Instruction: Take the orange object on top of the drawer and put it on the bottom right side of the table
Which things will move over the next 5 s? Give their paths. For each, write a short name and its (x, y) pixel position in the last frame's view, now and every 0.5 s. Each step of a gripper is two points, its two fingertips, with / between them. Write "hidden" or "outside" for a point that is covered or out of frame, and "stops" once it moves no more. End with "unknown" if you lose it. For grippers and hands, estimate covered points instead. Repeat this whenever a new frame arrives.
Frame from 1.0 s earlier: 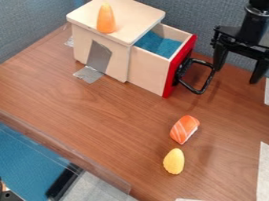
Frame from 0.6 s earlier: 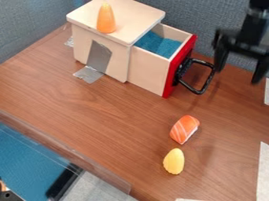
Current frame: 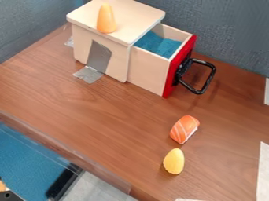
orange toy carrot tip: (106, 19) (106, 19) (106, 19) (106, 19) (108, 20) (115, 22) (140, 27) (181, 51) (217, 102) (214, 135) (214, 146)
black robot gripper: outside outside outside (95, 0)/(125, 5) (97, 8)/(120, 12) (104, 16)/(121, 21) (129, 21)/(146, 26) (170, 43)/(187, 51) (206, 93)/(224, 105) (202, 126)/(219, 140) (200, 134)/(221, 153)

